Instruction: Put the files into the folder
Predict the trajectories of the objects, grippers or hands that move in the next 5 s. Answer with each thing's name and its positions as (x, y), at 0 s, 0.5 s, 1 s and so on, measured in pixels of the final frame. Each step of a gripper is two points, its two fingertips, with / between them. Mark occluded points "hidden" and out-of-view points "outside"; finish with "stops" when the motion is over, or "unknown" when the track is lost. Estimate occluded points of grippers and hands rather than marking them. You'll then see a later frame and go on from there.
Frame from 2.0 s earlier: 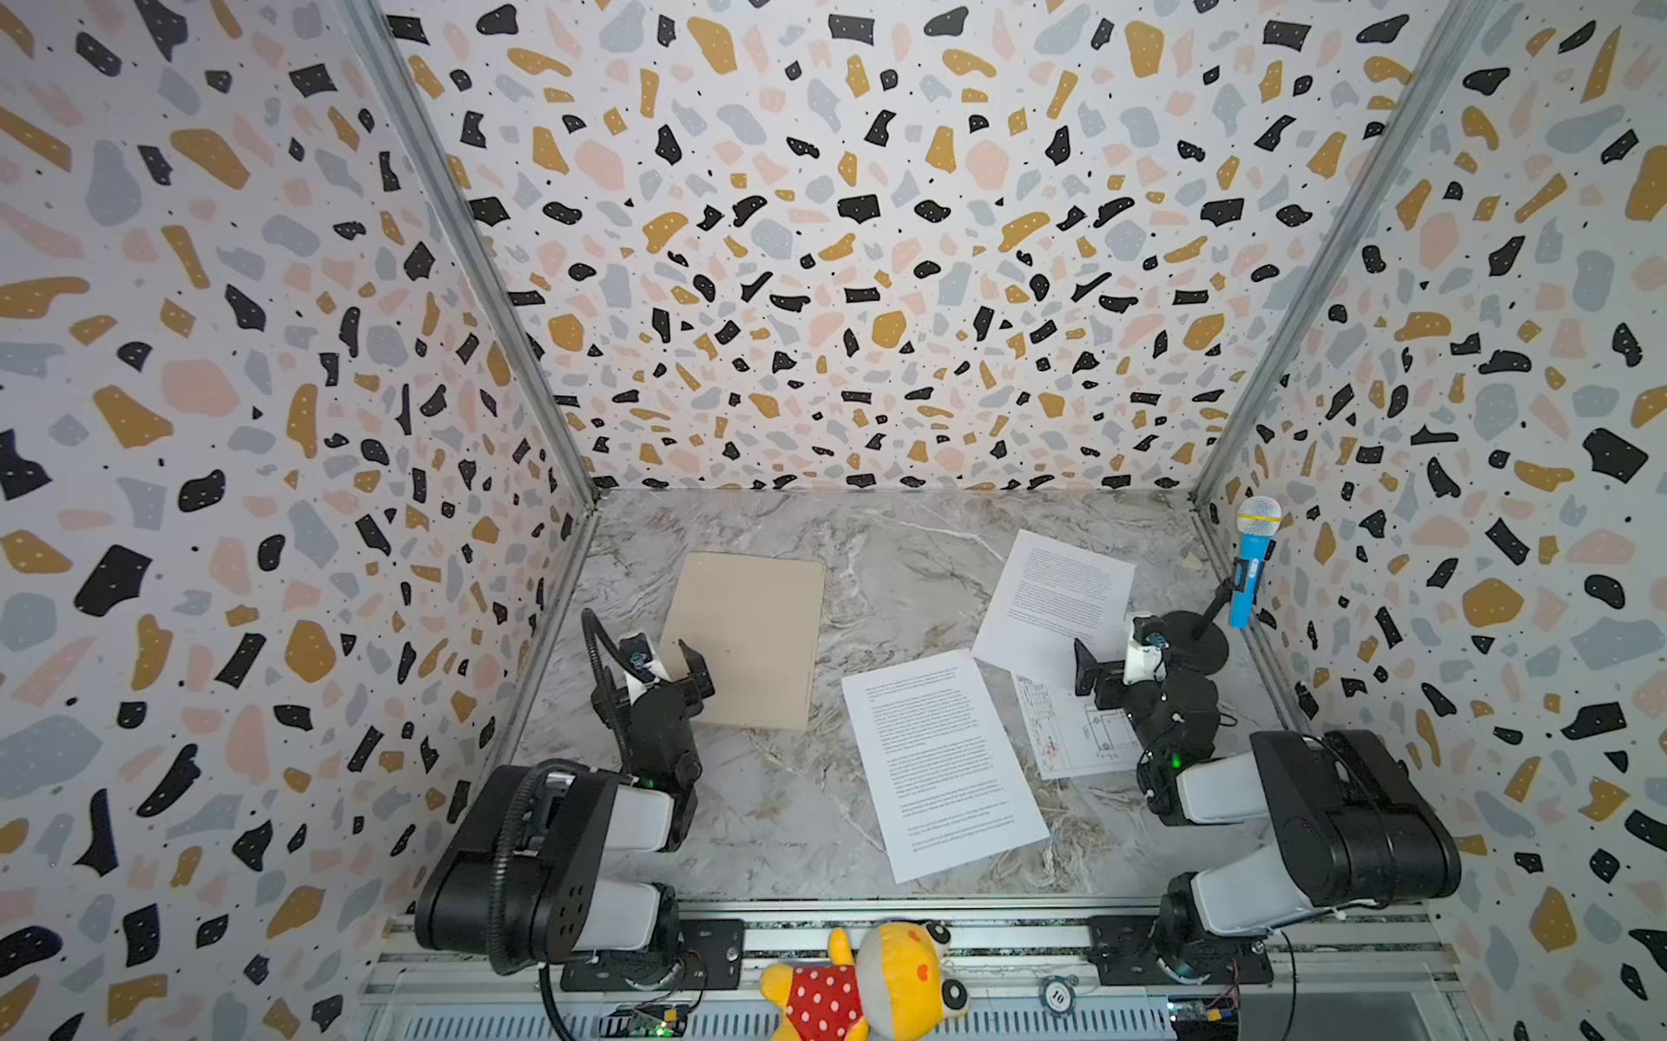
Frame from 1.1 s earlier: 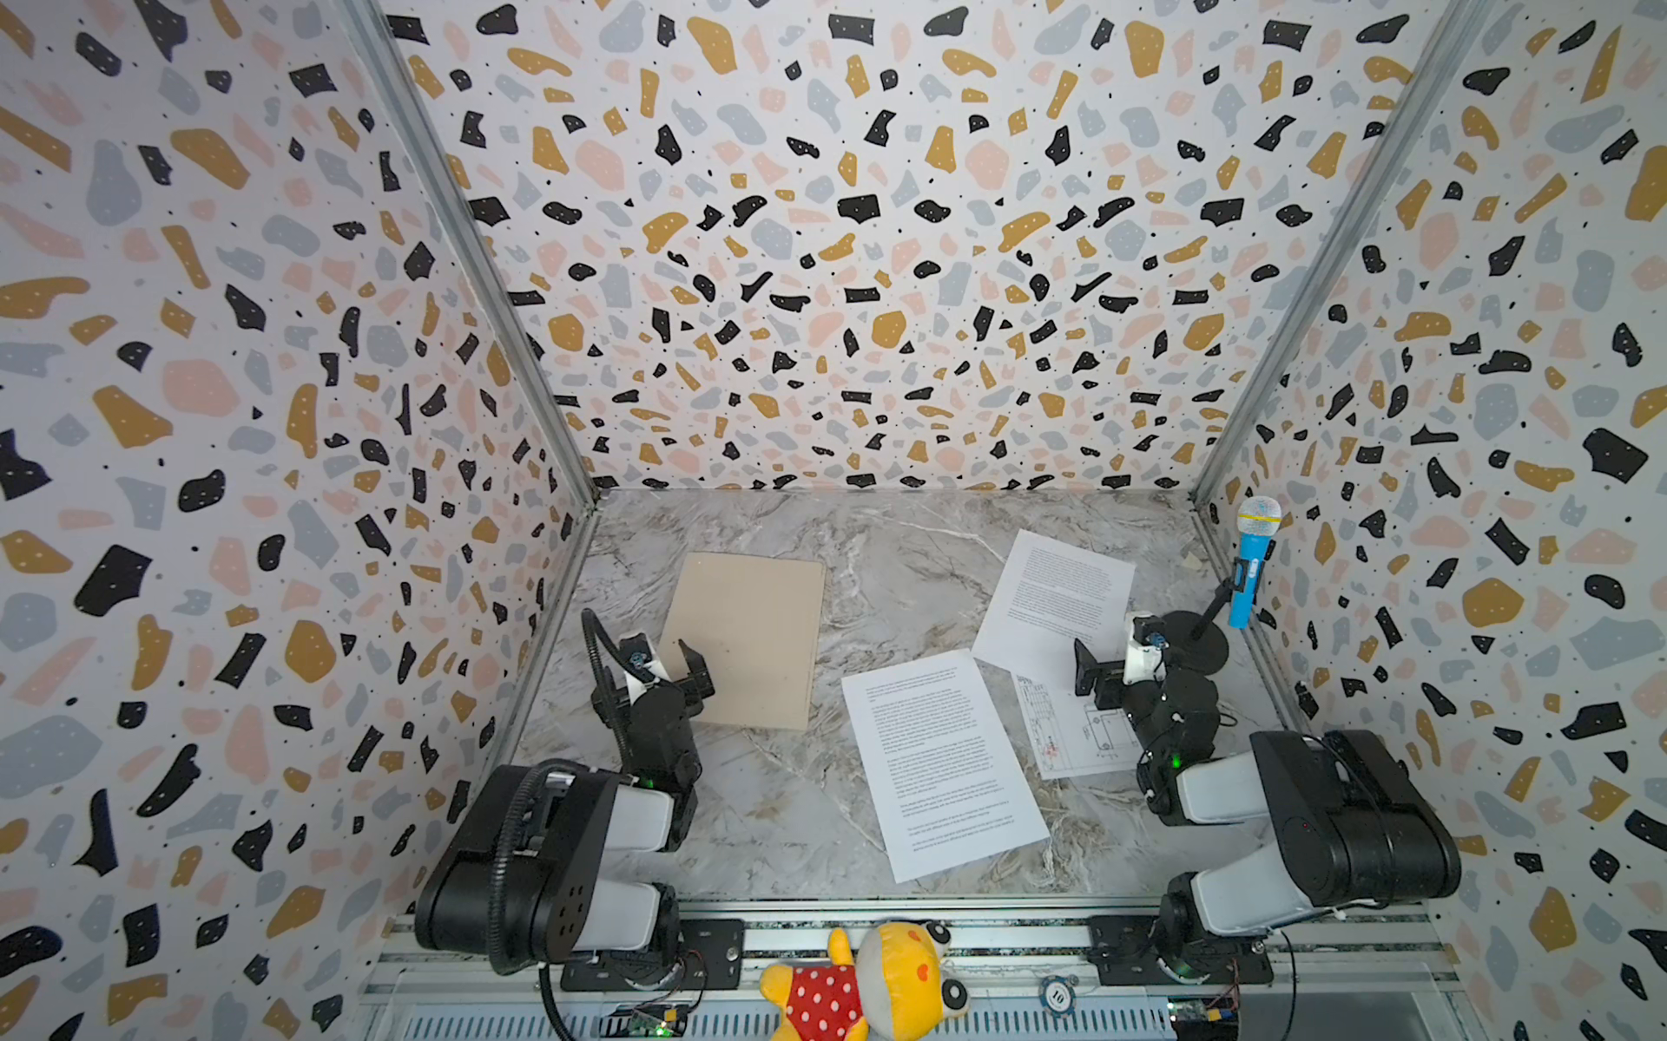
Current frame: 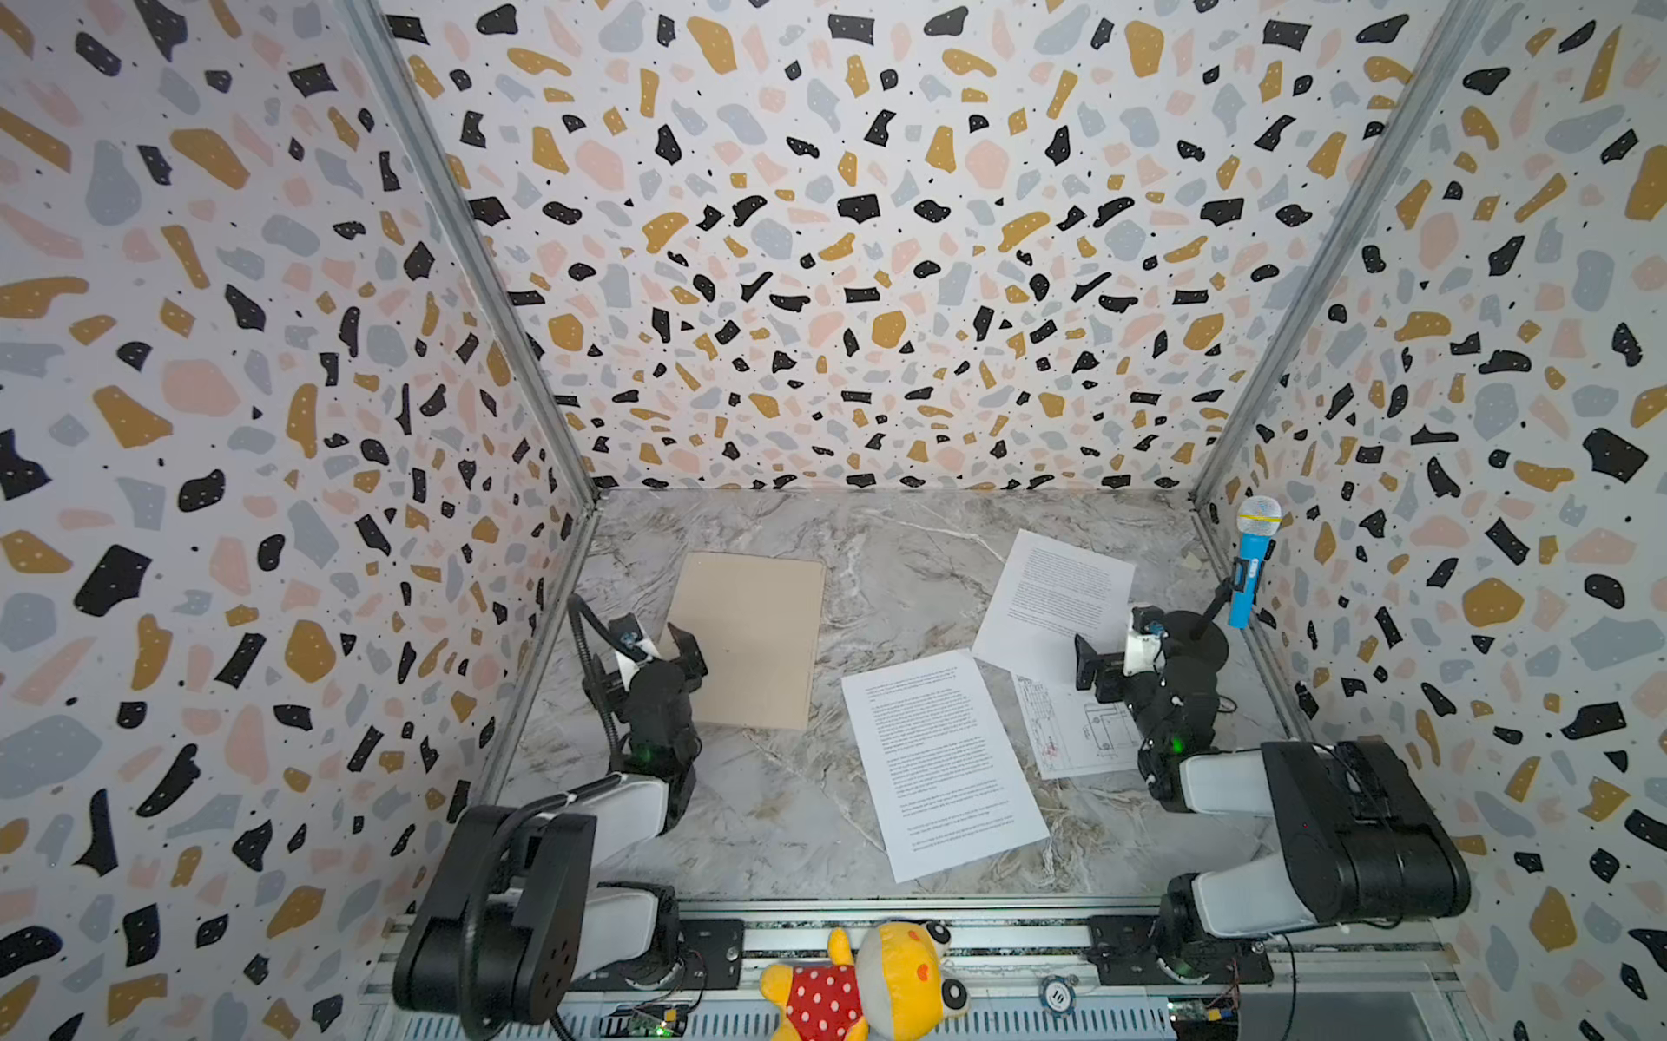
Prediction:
tan folder: (742, 640) (742, 640) (742, 640) (752, 635) (761, 629) (771, 623) (785, 617) (793, 615) stops
robot's left gripper: (597, 658)/(665, 629) (551, 650)/(612, 604) (606, 673)/(667, 643) (633, 678)/(692, 652) (666, 669)/(714, 645) (700, 656)/(745, 634) (720, 644)/(765, 625) (719, 653)/(765, 634) (724, 652)/(769, 633) (734, 647)/(780, 632) (736, 645)/(781, 631)
robot's right gripper: (1082, 635)/(1143, 629) (1022, 583)/(1056, 584) (905, 620)/(928, 622) (882, 631)/(905, 638) (876, 628)/(898, 635) (869, 611)/(888, 618) (877, 609)/(895, 618) (862, 616)/(881, 625) stops

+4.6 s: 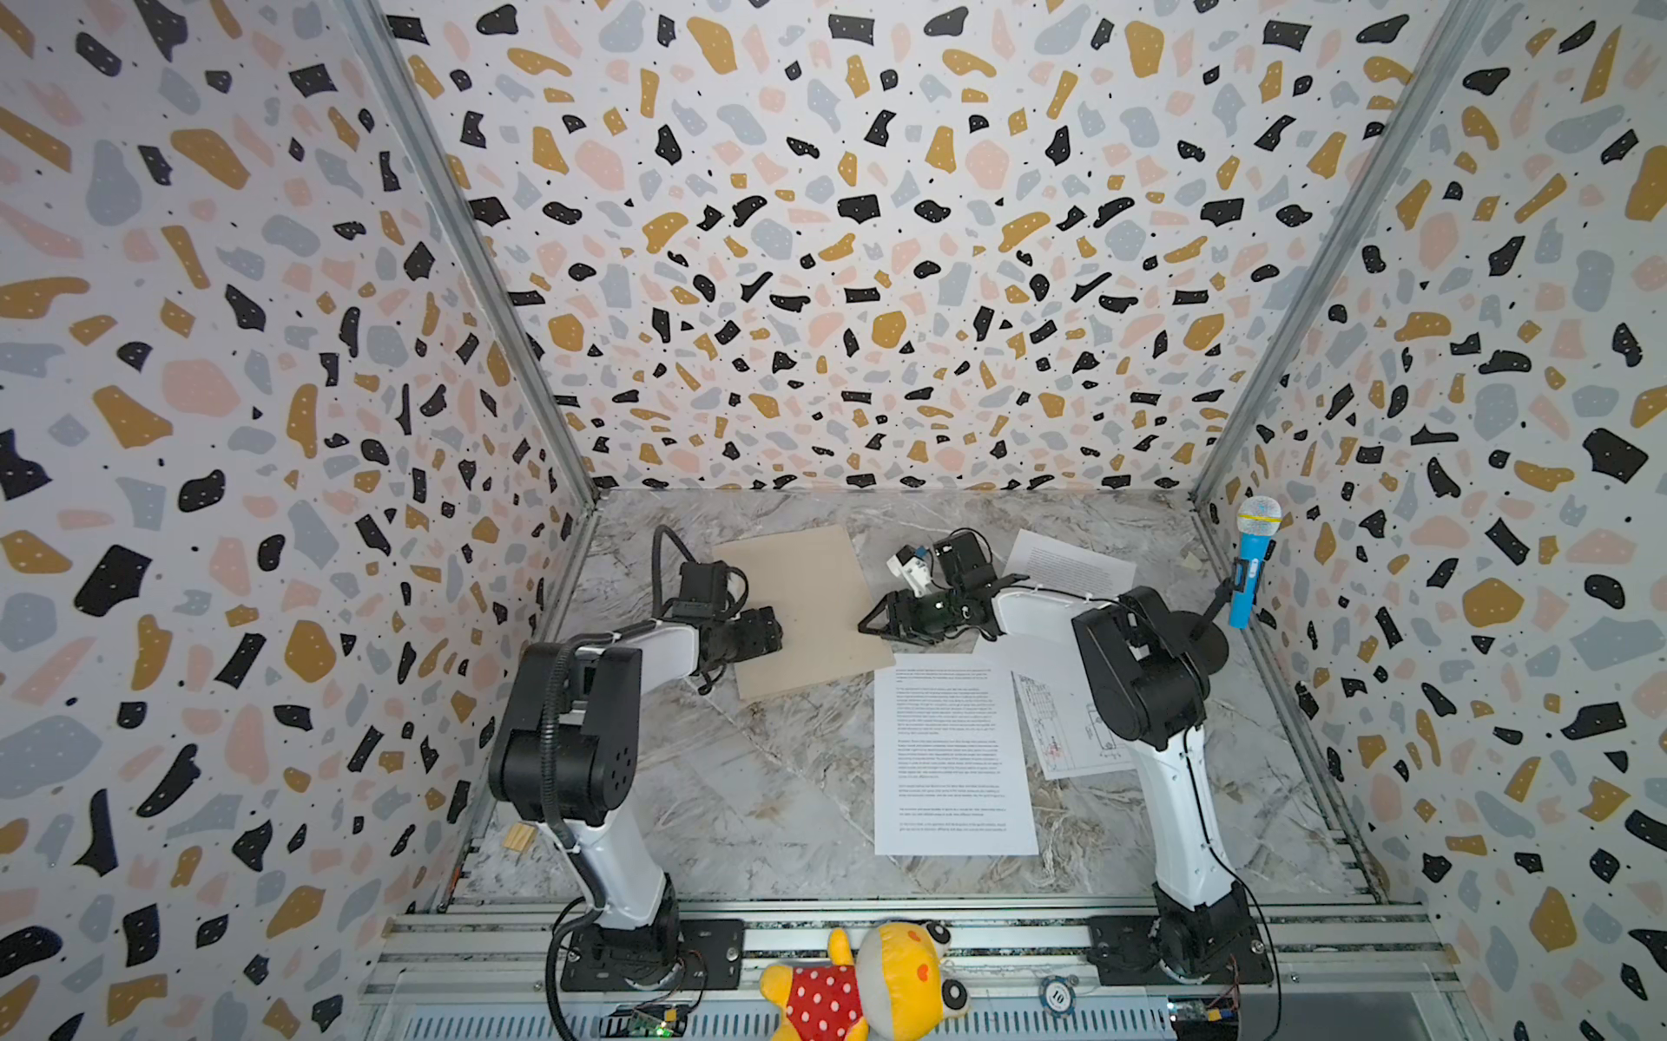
tan folder: (802, 612) (805, 612) (807, 612) (816, 611) (835, 609) (857, 609) (865, 607) (851, 604) (836, 604) (808, 609) (797, 625)
robot's left gripper: (735, 647)/(781, 632) (736, 644)/(782, 630) (741, 643)/(787, 630) (751, 640)/(796, 628) (776, 644)/(821, 634) (802, 644)/(846, 636) (789, 617)/(840, 604) (706, 610)/(756, 583) (657, 632)/(709, 594) (637, 653)/(688, 608) (648, 662)/(698, 617)
robot's right gripper: (860, 627)/(879, 634) (861, 624)/(882, 630) (870, 625)/(887, 635) (882, 624)/(896, 638) (898, 623)/(908, 637) (907, 605)/(918, 620) (873, 591)/(888, 605) (827, 550)/(843, 560) (755, 565)/(775, 573) (704, 590)/(726, 599) (723, 599)/(747, 608)

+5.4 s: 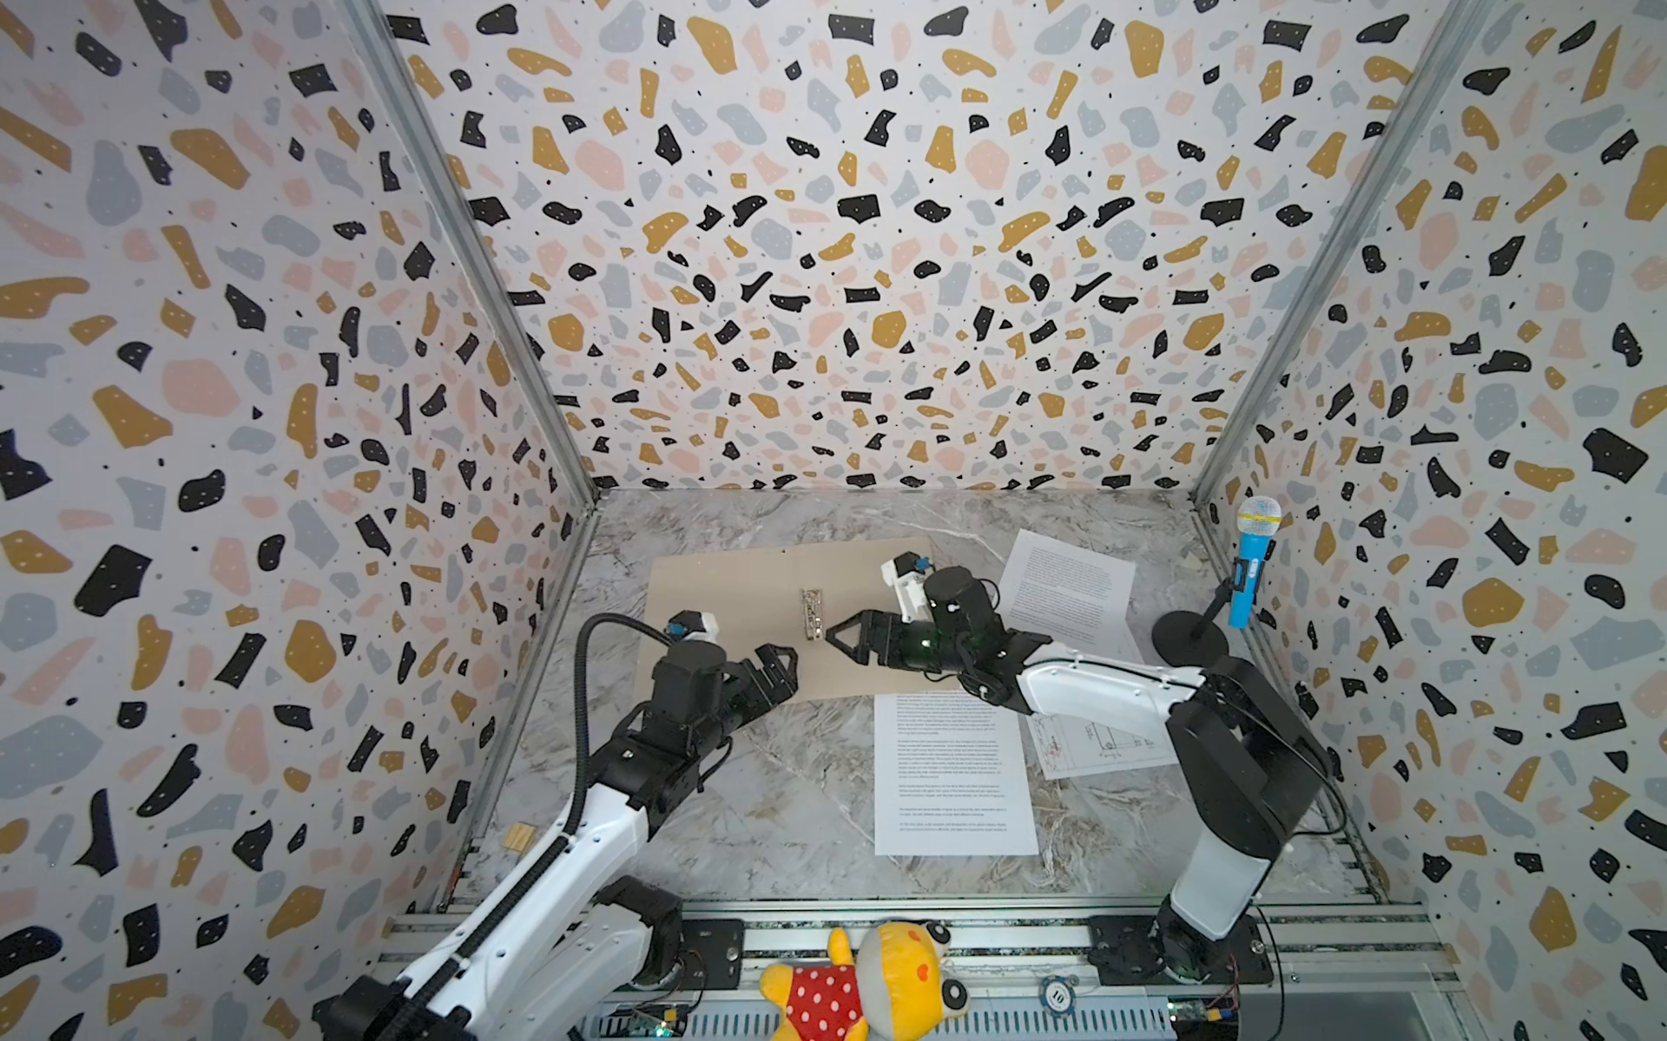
robot's left gripper: (737, 684)/(788, 652) (816, 722)/(871, 699) (856, 747)/(911, 731) (867, 763)/(923, 750) (870, 766)/(926, 753) (872, 767)/(928, 755) (882, 767)/(936, 754) (869, 756)/(927, 745) (864, 765)/(924, 755) (878, 764)/(936, 756) (885, 766)/(941, 757)
robot's right gripper: (827, 634)/(861, 642) (949, 675)/(991, 689) (1001, 729)/(1047, 749) (1000, 746)/(1042, 765) (993, 750)/(1034, 766) (989, 748)/(1029, 763) (983, 748)/(1020, 764) (989, 751)/(1027, 768) (987, 750)/(1026, 767) (981, 747)/(1020, 765) (979, 753)/(1011, 773)

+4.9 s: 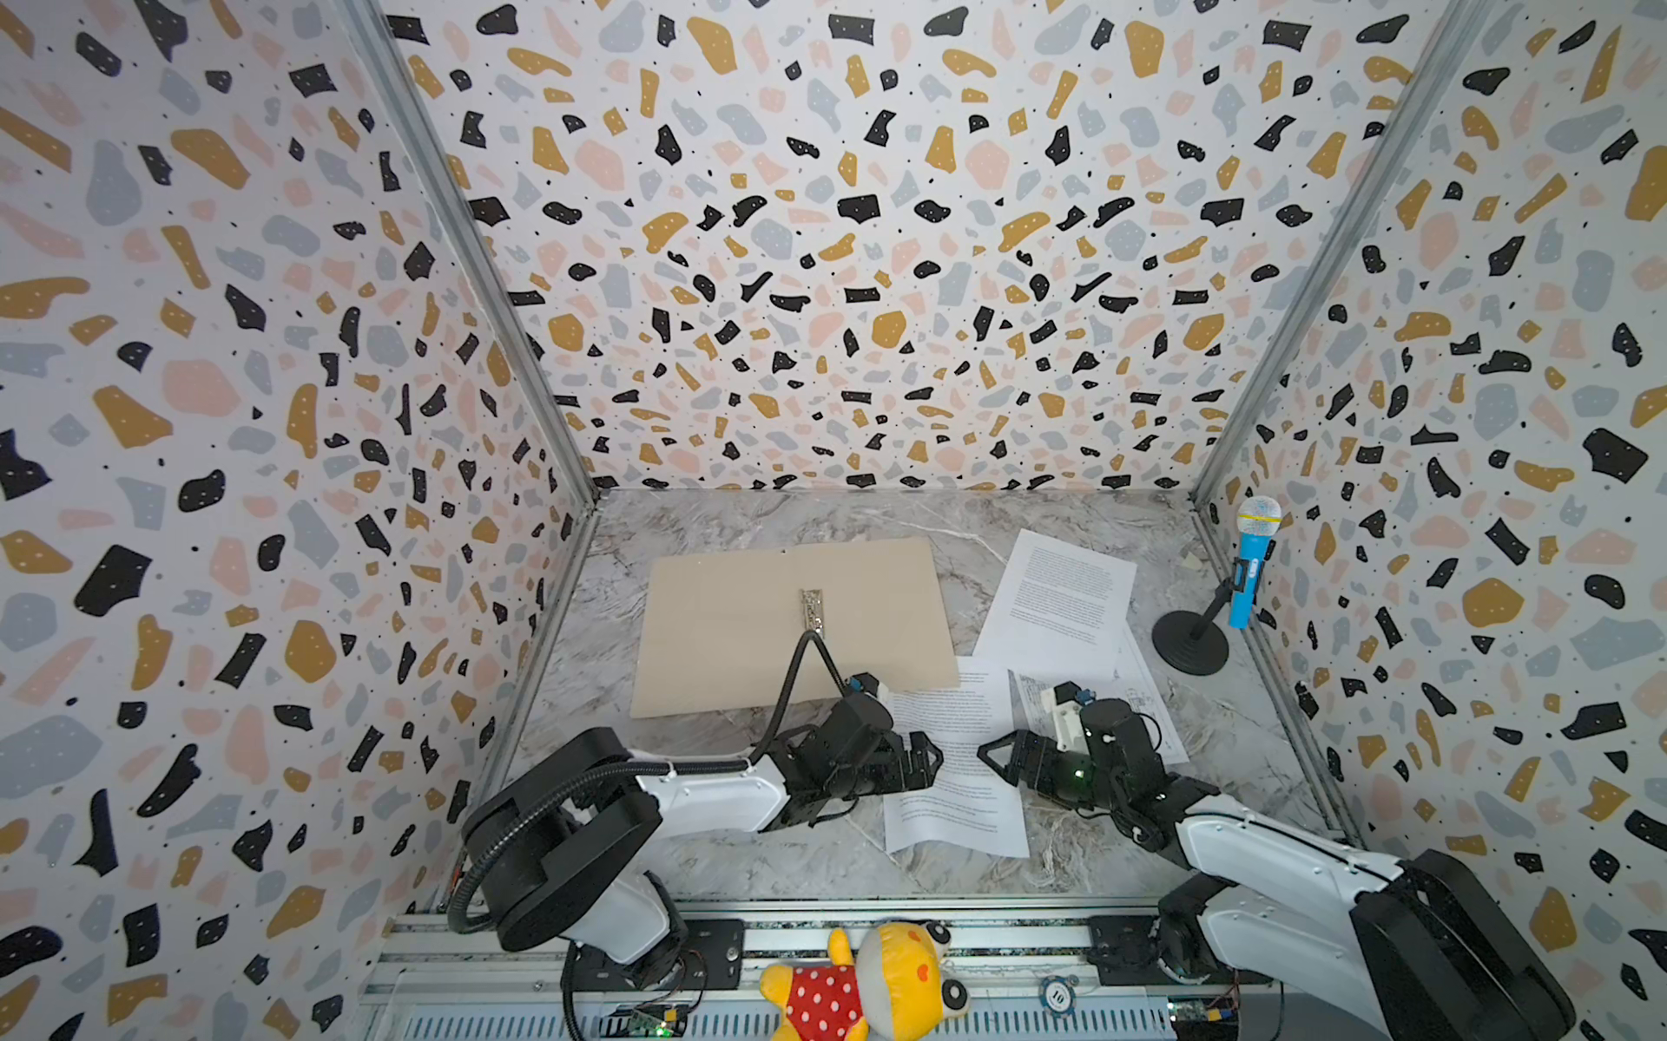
robot's right gripper: (979, 752)/(1013, 771) (977, 756)/(1006, 778) (981, 753)/(1007, 778) (981, 753)/(1009, 778) (984, 753)/(1012, 778) (984, 758)/(1012, 784) (987, 776)/(1016, 802) (988, 782)/(1016, 808) (994, 779)/(1018, 811) (1001, 779)/(1018, 812) (1004, 774)/(1017, 792)

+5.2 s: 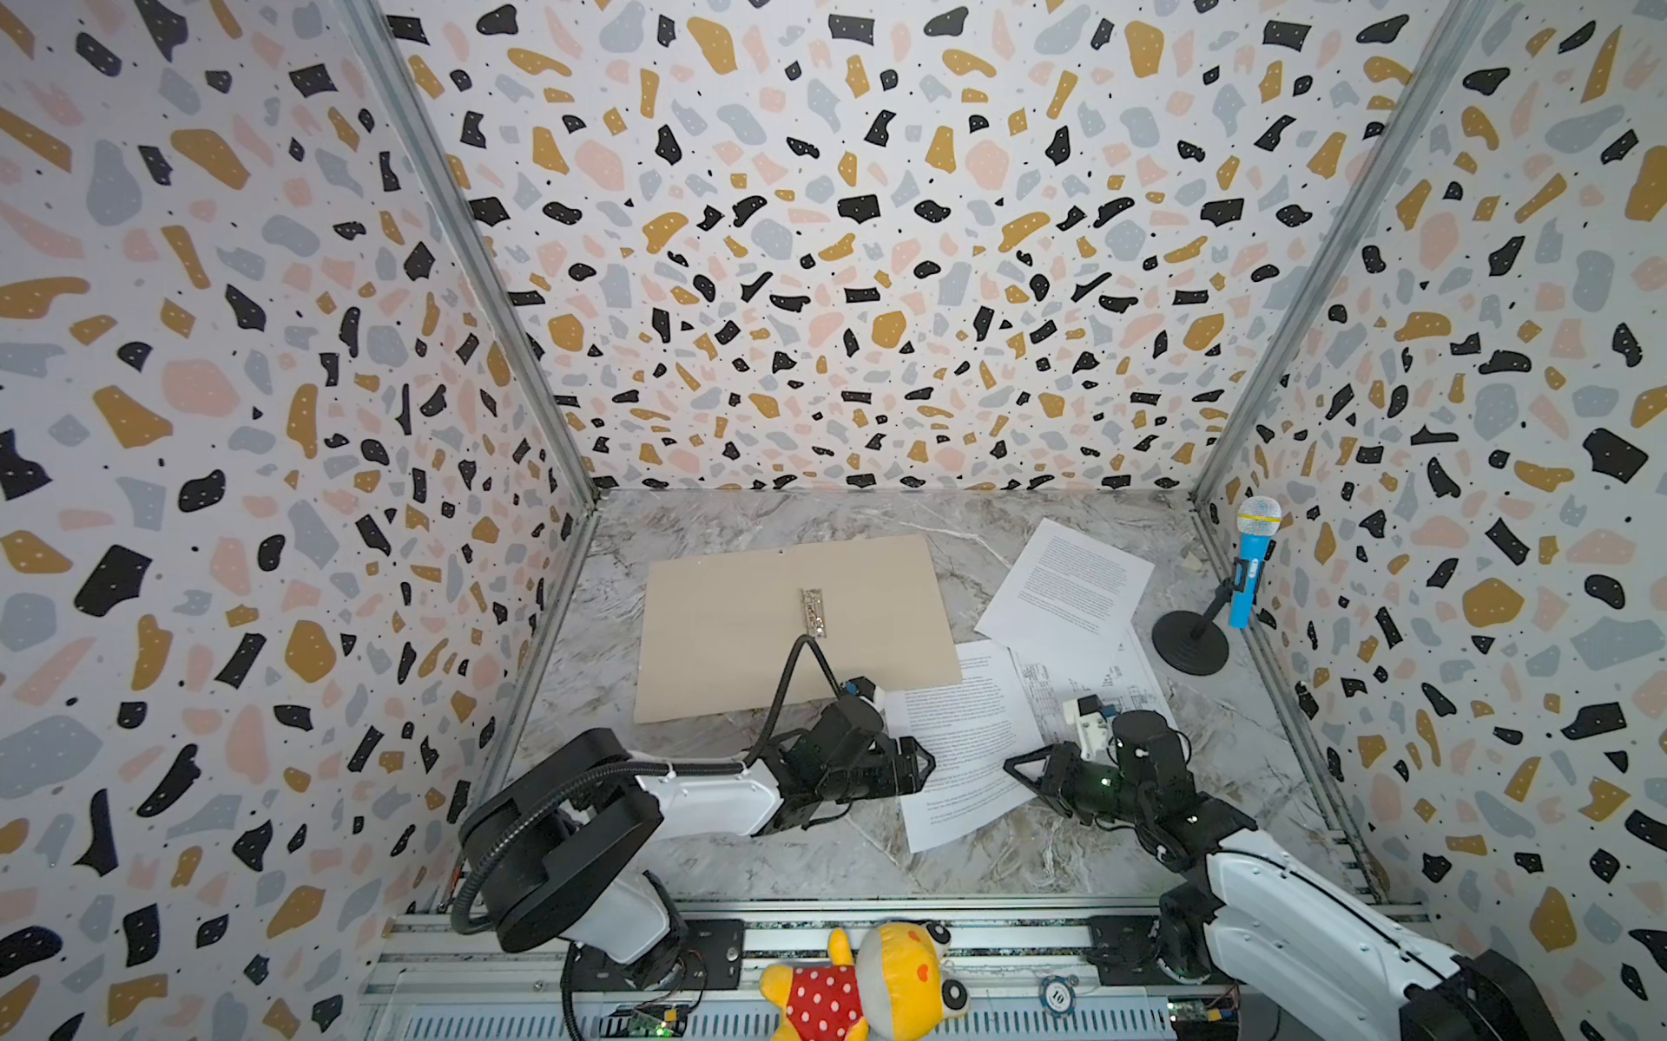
white sheet with dense text: (961, 744) (951, 710) (890, 592) (798, 498) (805, 576) (837, 592) (844, 593) (854, 606) stops
robot's left gripper: (887, 769)/(932, 761) (850, 742)/(896, 727) (748, 676)/(795, 645) (667, 660)/(711, 618) (637, 635)/(687, 601) (623, 615)/(672, 590) (652, 612)/(695, 593) (676, 633)/(721, 613) (717, 644)/(761, 617) (762, 678)/(801, 645) (784, 678)/(814, 638)
robot's right gripper: (1005, 764)/(1012, 773) (989, 717)/(989, 717) (885, 543)/(885, 543) (821, 465)/(821, 465) (872, 606)/(872, 606) (885, 599)/(885, 599) (890, 602)/(890, 602) (899, 619)/(899, 619) (903, 626)/(903, 626) (901, 625)/(901, 626) (899, 613)/(899, 613)

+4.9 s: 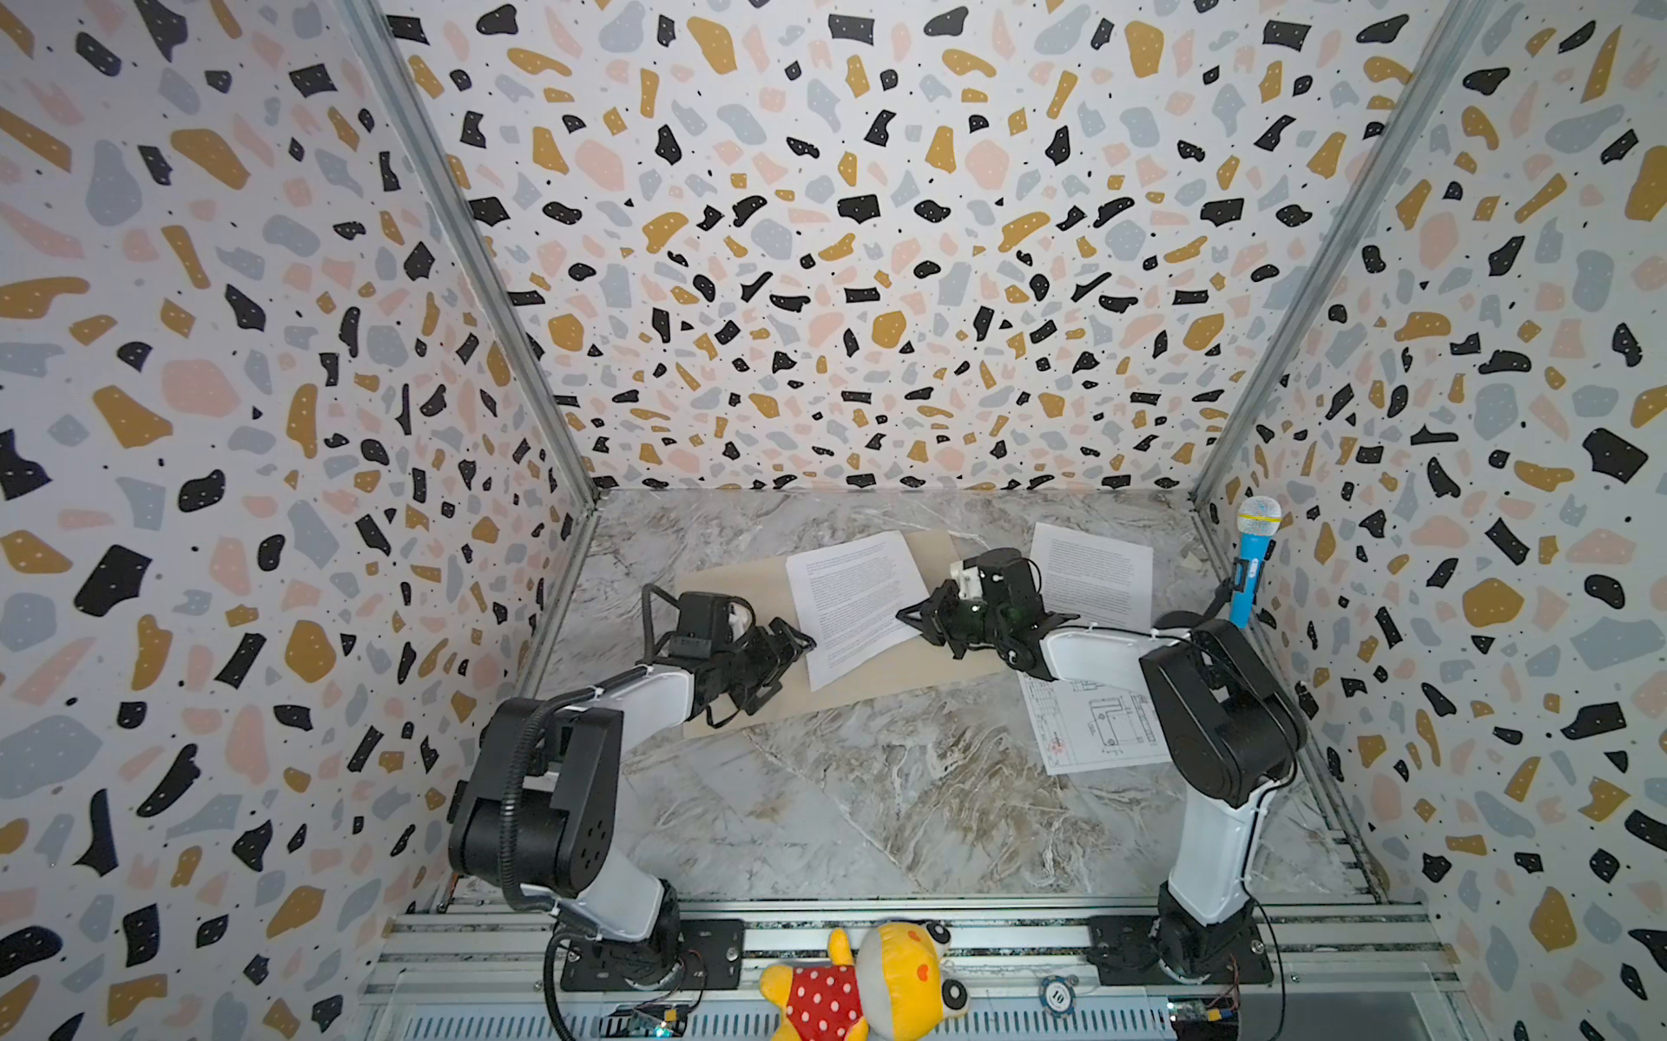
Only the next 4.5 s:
robot's left gripper: (781, 684)/(812, 644) (798, 668)/(820, 627) (804, 664)/(820, 628) (810, 649)/(820, 616) stops

